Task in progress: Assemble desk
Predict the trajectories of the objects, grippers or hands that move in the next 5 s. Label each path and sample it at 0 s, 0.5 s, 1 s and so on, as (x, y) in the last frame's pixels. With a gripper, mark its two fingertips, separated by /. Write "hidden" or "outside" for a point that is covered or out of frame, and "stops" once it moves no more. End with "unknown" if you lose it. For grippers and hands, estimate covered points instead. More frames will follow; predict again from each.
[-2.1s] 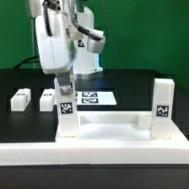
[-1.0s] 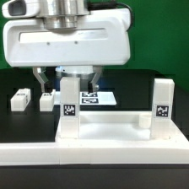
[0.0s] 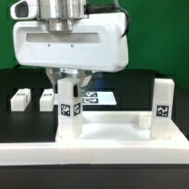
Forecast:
gripper: (62, 94)/(76, 96) (67, 92)/(70, 96) (71, 93)/(69, 97) (66, 90)/(77, 98) (60, 91)/(85, 97) (54, 94)/(91, 95) (64, 94)/(79, 95) (69, 93)/(77, 97) (74, 93)/(71, 97) (74, 93)/(68, 98) (78, 90)/(67, 99)

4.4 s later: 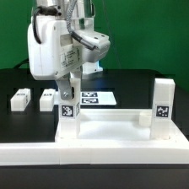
gripper: (74, 93)/(69, 98) (77, 92)/(68, 99) (79, 65)/(68, 68) (80, 68)/(70, 72) (80, 68)/(70, 72) (102, 59)/(98, 62) (103, 60)/(99, 62) (116, 71)/(116, 76) (116, 73)/(116, 79) (106, 95)/(106, 103) (112, 110)/(113, 119)

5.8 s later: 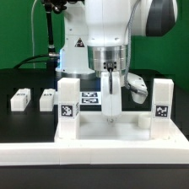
white desk leg: (69, 109) (69, 109) (69, 109) (73, 109) (77, 108) (85, 108) (109, 106) (134, 104) (144, 100) (150, 96) (149, 95)
white desk leg: (162, 109) (162, 109) (161, 108) (157, 104) (153, 100) (148, 96) (142, 90) (136, 85) hidden hidden hidden
white desk top: (113, 131) (113, 131) (112, 130) (109, 128) (106, 126) (103, 125) (107, 123) (111, 122) (111, 121) (109, 120) (105, 120)
gripper: (112, 118)/(112, 123) (113, 120)/(113, 121) (113, 120)/(113, 121) (109, 118)/(109, 119) (91, 116)/(93, 117) (86, 116)/(88, 116) (77, 117)/(80, 117) (79, 119)/(82, 119) (75, 121)/(78, 121) (73, 121)/(76, 121) (74, 127)/(76, 127)

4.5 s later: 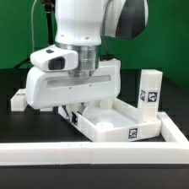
white desk leg: (150, 96) (149, 95) (143, 92) (136, 90) hidden hidden hidden (150, 93) (149, 94) (147, 94) (145, 95)
white desk leg: hidden hidden hidden hidden (58, 87) (60, 90) (67, 88) (73, 86) (73, 88) (71, 91) (69, 94)
white desk top: (109, 120) (105, 120) (98, 120) (91, 119) (92, 120) (103, 124) (108, 125) (113, 126) (113, 127) (113, 129) (112, 130)
gripper: (73, 121)/(76, 121) (74, 127)/(76, 127) (78, 128)/(79, 128) (80, 129)/(81, 128) (102, 131)/(102, 130) (104, 135)/(103, 134) (111, 138)/(111, 137) (113, 139)/(113, 138) (111, 143)/(110, 136) (110, 147)/(109, 132) (109, 146)/(108, 131)

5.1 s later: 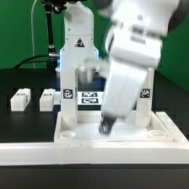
gripper: (106, 136)/(106, 122) (64, 88)/(74, 79) (57, 84)/(78, 80) outside/(18, 75) outside/(20, 79) outside/(8, 84) outside/(14, 81) (6, 79)/(29, 78) (8, 82)/(31, 82) (21, 88)/(43, 89) (27, 92)/(49, 93)

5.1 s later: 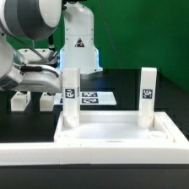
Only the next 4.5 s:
white desk leg: (48, 100) (48, 100) (48, 100) (48, 100) (49, 100) (49, 94) (64, 67) (81, 56) (96, 60) (108, 65)
gripper: (27, 92)/(50, 93) (28, 93)/(50, 94) (33, 98)/(55, 100) (34, 99)/(53, 100) (39, 99)/(48, 100) (38, 98)/(48, 99) (45, 57)/(55, 57) (73, 48)/(84, 49) (90, 44)/(102, 44) (99, 45)/(113, 45)

